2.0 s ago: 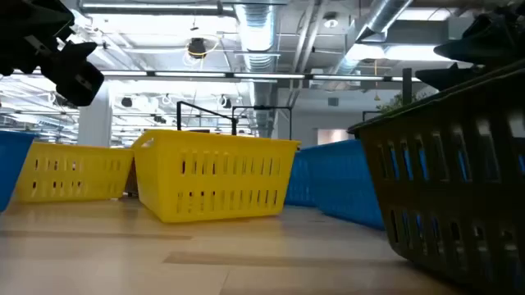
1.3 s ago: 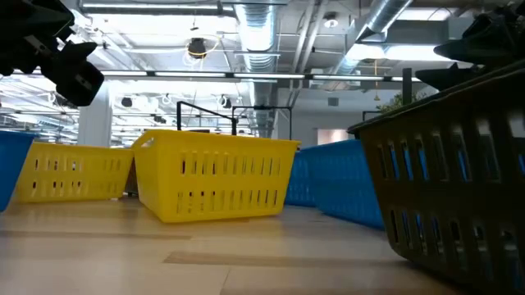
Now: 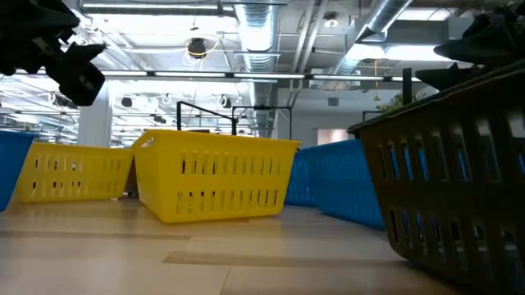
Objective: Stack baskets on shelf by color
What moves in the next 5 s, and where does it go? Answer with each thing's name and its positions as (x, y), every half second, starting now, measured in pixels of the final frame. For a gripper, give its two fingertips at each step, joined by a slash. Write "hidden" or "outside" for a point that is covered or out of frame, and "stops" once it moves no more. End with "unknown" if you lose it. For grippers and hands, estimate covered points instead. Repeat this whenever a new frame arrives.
robot's left gripper: (102, 49)/(81, 27) (114, 52)/(103, 28) (133, 41)/(129, 20) (134, 44)/(130, 24) (128, 19)/outside outside outside (170, 29)/outside (191, 19)/outside (199, 18)/outside (201, 22)/outside
robot's right gripper: (433, 56)/(415, 79) (433, 56)/(415, 79) (433, 55)/(414, 78) (433, 43)/(421, 80) outside/(426, 21) outside/(433, 4) (478, 46)/(500, 75) outside outside outside outside

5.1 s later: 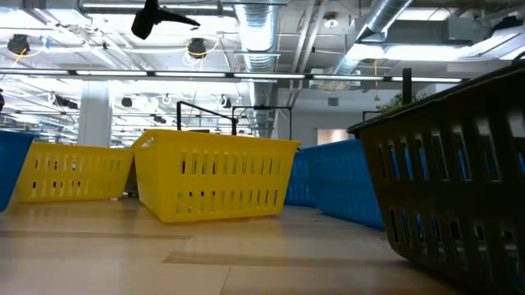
yellow plastic basket: hidden (502, 120) hidden (266, 24) (259, 75) (251, 126) hidden hidden hidden hidden hidden
robot's left gripper: (201, 24)/outside (202, 24)/(212, 0) (189, 6)/outside (179, 8)/outside (178, 12)/outside (178, 12)/outside (178, 12)/outside (177, 14)/outside (168, 28)/(178, 3) (168, 20)/outside (166, 16)/outside
robot's right gripper: outside outside outside (268, 71)/(270, 72) (258, 133)/(260, 134) (270, 139)/(274, 140) (269, 142)/(277, 146) (252, 126)/(271, 136) (241, 43)/(254, 70) (225, 59)/(245, 83) (240, 124)/(273, 146)

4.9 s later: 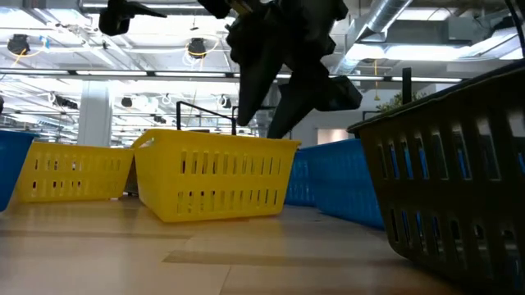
blue plastic basket: (384, 184) (384, 184) (384, 184) (384, 184) (384, 184) (384, 184) (384, 184) (384, 184) (388, 184) (392, 184) (397, 184)
robot's right gripper: (242, 124)/(272, 144) (244, 112)/(273, 133) (246, 122)/(271, 139) (241, 123)/(265, 138) (242, 123)/(267, 137) (245, 131)/(270, 145) (248, 141)/(273, 154) (245, 140)/(270, 154) (244, 140)/(269, 154) (242, 155)/(267, 167) (238, 161)/(265, 174)

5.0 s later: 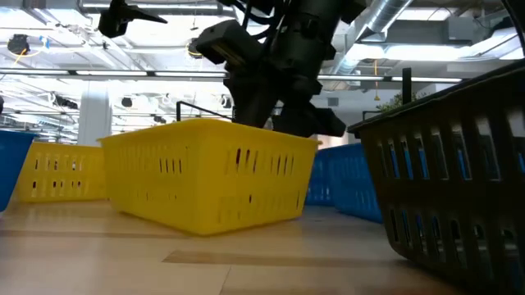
yellow plastic basket: (209, 175) (222, 152) (226, 59) (256, 71) (253, 96) (252, 119) (247, 120) (240, 131) (241, 135) (242, 139) (242, 143)
robot's left gripper: (167, 21)/outside (167, 21)/outside (167, 21)/outside (167, 20)/outside (166, 22)/outside (166, 22)/outside (166, 23)/outside (166, 23)/outside (166, 24)/outside (166, 24)/outside (153, 23)/outside
robot's right gripper: (238, 161)/(265, 174) (245, 153)/(247, 154) (265, 67)/(265, 68) (291, 65)/(292, 65) (274, 95)/(275, 95) (271, 116)/(272, 116) (267, 117)/(269, 118) (261, 124)/(265, 126) (263, 125)/(268, 127) (256, 120)/(275, 127) (205, 64)/(233, 82)

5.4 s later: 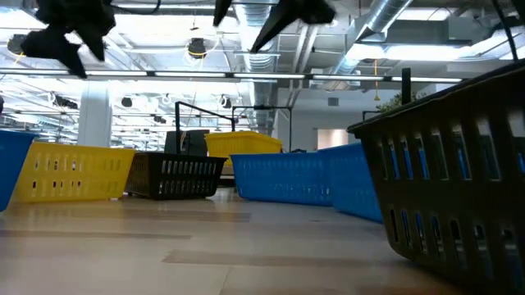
yellow plastic basket: (72, 172) (72, 172) (105, 172) (146, 173) (179, 173) (179, 173) (183, 173) (192, 173) (204, 147) (218, 114) (231, 82)
robot's left gripper: (85, 78)/(101, 63) (57, 130)/(76, 126) (58, 155)/(75, 153) (131, 122)/(157, 87) (176, 31)/outside outside outside outside outside outside outside
robot's right gripper: (218, 28)/(256, 54) (281, 10)/(317, 36) outside/(333, 17) outside/(344, 9) (247, 21)/(275, 54) (215, 109)/(245, 127) (213, 150)/(242, 159) (222, 158)/(242, 163) (241, 156)/(242, 157) (246, 36)/(246, 36) (254, 86)/(255, 87)

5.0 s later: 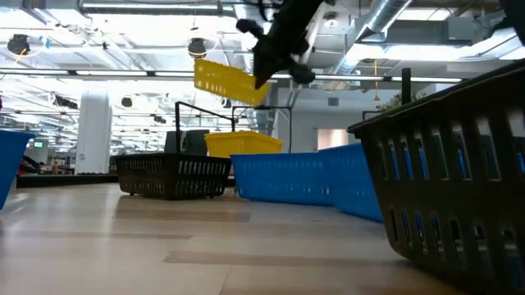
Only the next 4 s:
yellow plastic basket: (231, 82) (245, 112) (248, 116) (247, 118) (244, 117) (240, 127) (236, 138) (234, 142) (234, 142)
robot's right gripper: (254, 86)/(255, 87) (269, 108)/(271, 108) (272, 110)/(274, 111) (271, 110)/(275, 112) (268, 108)/(272, 111) (264, 114)/(269, 117) (261, 121)/(265, 124) (264, 67)/(280, 76) (287, 112)/(305, 116)

